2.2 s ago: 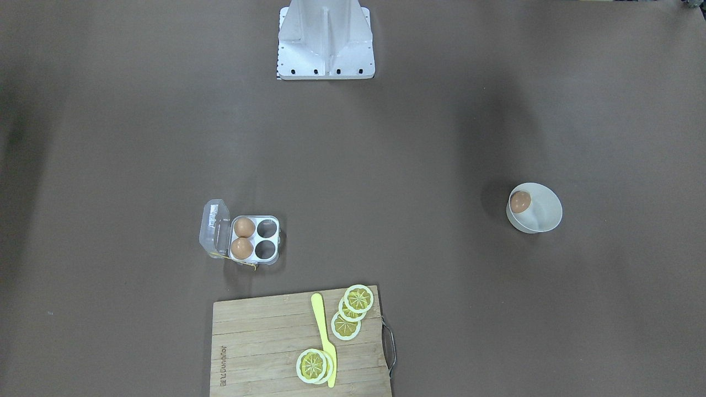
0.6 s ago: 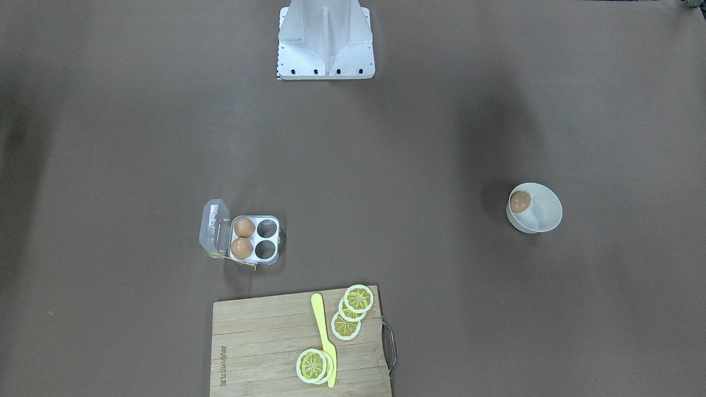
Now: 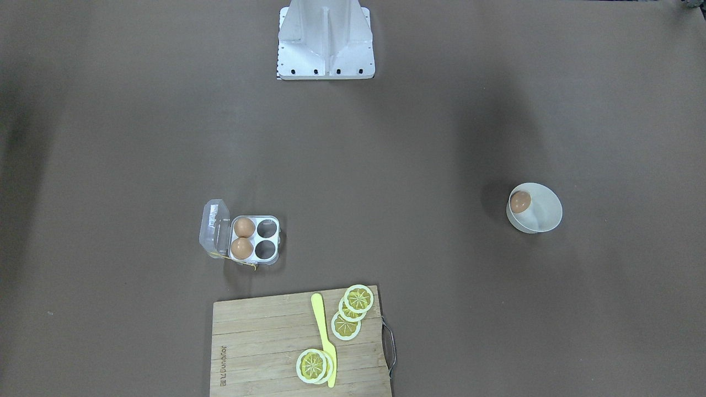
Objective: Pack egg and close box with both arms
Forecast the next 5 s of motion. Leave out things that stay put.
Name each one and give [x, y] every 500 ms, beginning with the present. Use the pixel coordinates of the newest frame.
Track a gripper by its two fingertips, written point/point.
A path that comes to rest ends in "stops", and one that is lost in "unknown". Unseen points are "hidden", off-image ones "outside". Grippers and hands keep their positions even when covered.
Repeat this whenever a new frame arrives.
robot's left gripper: outside outside outside outside [665, 170]/[621, 168] [599, 188]/[558, 187] [573, 198]/[537, 195] [562, 206]/[530, 202] [549, 209]/[518, 205] stops

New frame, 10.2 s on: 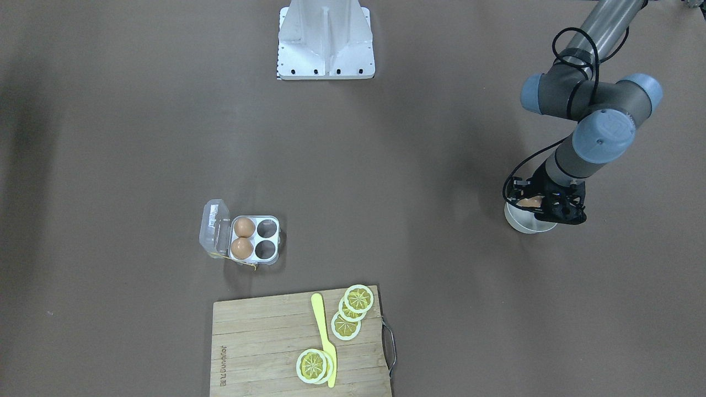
brown egg: [529, 202] [533, 200] [536, 198] [534, 199] [509, 203] [432, 196] [363, 198] [310, 209] [271, 223] [264, 224] [262, 229]
robot's left gripper: [539, 205]/[513, 202] [538, 205]/[513, 202] [538, 203]/[512, 200] [550, 202]/[522, 200] [523, 210]/[494, 208] [445, 201]/[417, 200] [373, 200]/[345, 199] [316, 219]/[286, 217] [284, 231]/[254, 228] [277, 229]/[247, 226] [273, 230]/[244, 228]

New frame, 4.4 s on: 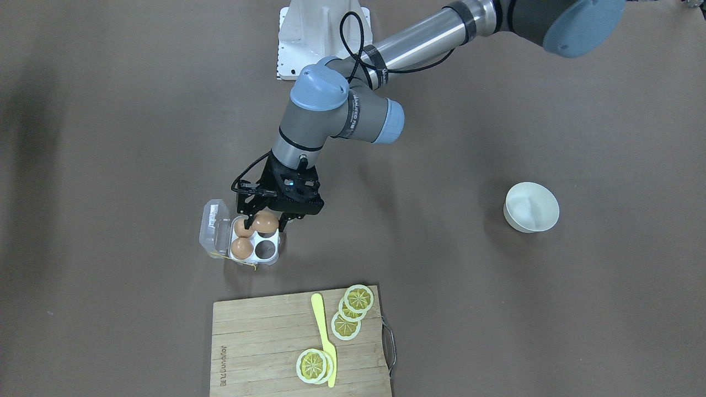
brown egg: [265, 223] [263, 228] [261, 233] [261, 240] [263, 247] stops
robot's left gripper: [278, 230]/[248, 227] [274, 228]/[245, 226] [271, 235]/[242, 233] [289, 242]/[247, 238] [330, 249]/[286, 246] [423, 228]/[377, 227] [522, 202]/[477, 199] [573, 202]/[529, 198] [585, 203]/[541, 198] stops
robot's right gripper: outside outside outside outside outside outside [19, 188]/outside [111, 215]/[108, 216] [172, 216]/[172, 216] [188, 224]/[188, 224] [221, 226]/[221, 226]

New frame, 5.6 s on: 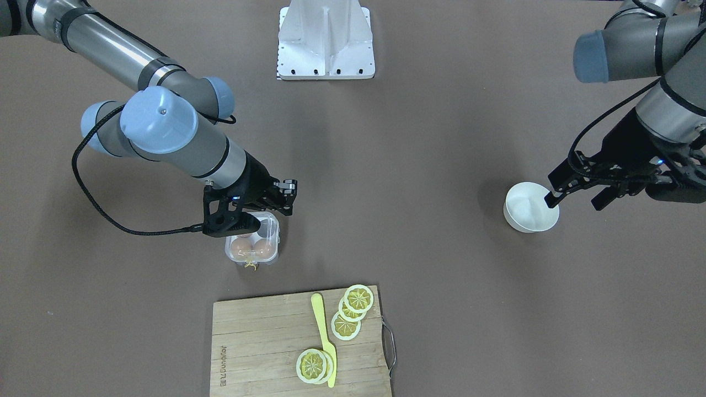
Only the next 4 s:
robot's left gripper: [592, 207]/[548, 204] [606, 204]/[562, 203] [684, 202]/[636, 203] outside/[700, 184] outside outside outside outside outside
robot's right gripper: [290, 212]/[290, 212] [308, 192]/[288, 195] [183, 191]/[132, 197] [17, 184]/outside outside outside outside outside outside

